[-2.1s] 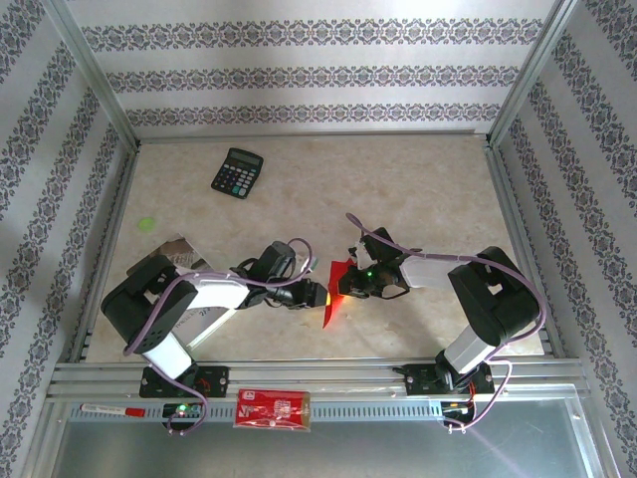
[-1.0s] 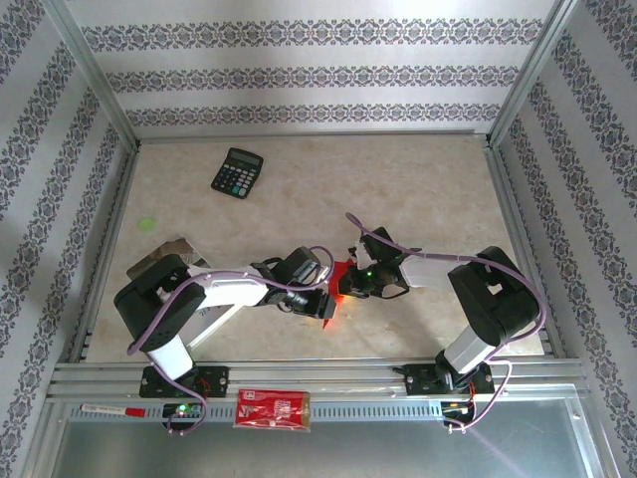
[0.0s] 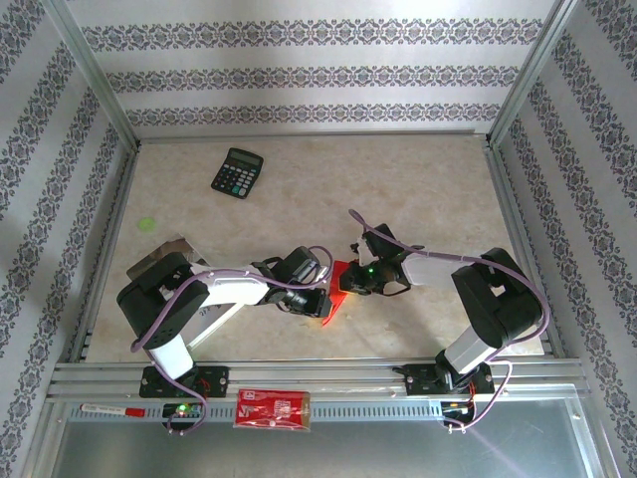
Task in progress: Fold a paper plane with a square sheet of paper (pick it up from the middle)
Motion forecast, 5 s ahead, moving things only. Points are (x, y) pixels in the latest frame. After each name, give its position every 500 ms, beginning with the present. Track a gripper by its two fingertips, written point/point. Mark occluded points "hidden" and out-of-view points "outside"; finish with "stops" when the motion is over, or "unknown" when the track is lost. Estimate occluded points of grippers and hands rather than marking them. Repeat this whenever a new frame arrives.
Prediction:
robot's left gripper: (326, 314)/(329, 314) (326, 313)/(329, 314) (329, 303)/(335, 305) (335, 317)/(337, 318) (333, 314)/(335, 314) (332, 315)/(333, 315) (331, 317)/(332, 317) (329, 318)/(331, 319) (326, 323)/(327, 323) (322, 330)/(323, 330) (322, 327)/(325, 327)

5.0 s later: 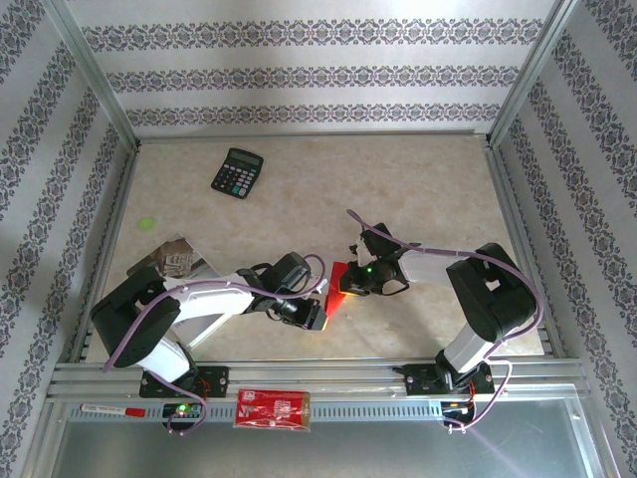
robot's left gripper: (322, 327)/(325, 327) (329, 324)/(331, 324) (329, 323)/(329, 323) (328, 323)/(328, 323) (328, 323)/(328, 323) (328, 323)/(328, 323) (328, 323)/(328, 323) (326, 323)/(326, 323) (328, 310)/(329, 309) stops
robot's right gripper: (341, 290)/(343, 291) (341, 290)/(342, 290) (341, 290)/(343, 290) (339, 282)/(342, 283) (335, 302)/(336, 303) (329, 308)/(330, 309) (328, 305)/(329, 306) (331, 297)/(332, 298) stops

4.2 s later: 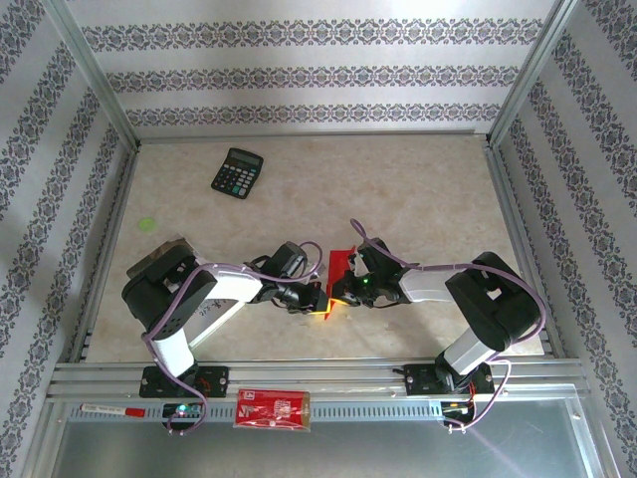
robot's left gripper: (329, 310)/(329, 310) (327, 310)/(327, 310) (326, 312)/(326, 312) (325, 313)/(325, 313) (325, 314)/(325, 314) (325, 314)/(325, 314) (325, 314)/(325, 314) (327, 294)/(333, 294) (297, 263)/(305, 261) (291, 269)/(299, 266) (291, 270)/(299, 267)
robot's right gripper: (331, 297)/(332, 298) (331, 297)/(332, 297) (334, 293)/(335, 294) (335, 289)/(336, 290) (339, 270)/(340, 271) (343, 258)/(344, 259) (349, 244)/(350, 245) (363, 231)/(366, 234) (330, 266)/(357, 268) (329, 261)/(357, 260) (344, 261)/(355, 261)

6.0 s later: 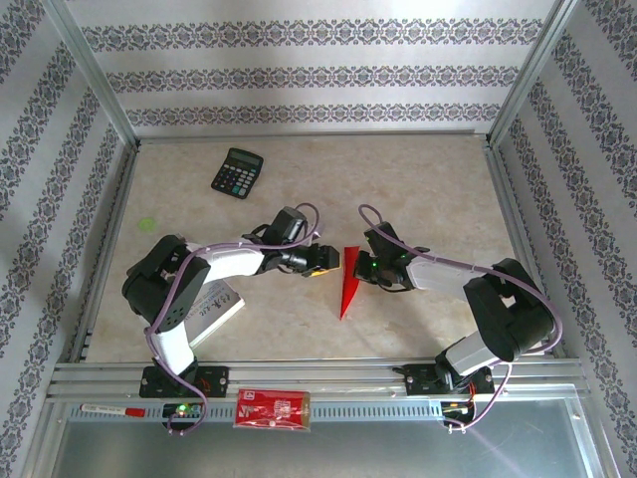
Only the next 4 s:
red paper plane: (351, 275) (348, 274) (345, 274) (336, 267) stops
robot's left gripper: (329, 269)/(341, 266) (335, 271)/(346, 268) (334, 270)/(335, 270) (316, 265)/(317, 265) (312, 264)/(321, 261) (268, 225)/(285, 217) (173, 214)/(208, 207) (182, 229)/(214, 225) (190, 220)/(222, 221)
robot's right gripper: (358, 272)/(358, 272) (356, 271)/(356, 271) (358, 270)/(358, 270) (349, 259)/(349, 259) (348, 253)/(354, 256) (380, 216)/(404, 220) (426, 221)/(462, 227) (423, 214)/(457, 220) (417, 216)/(451, 219)

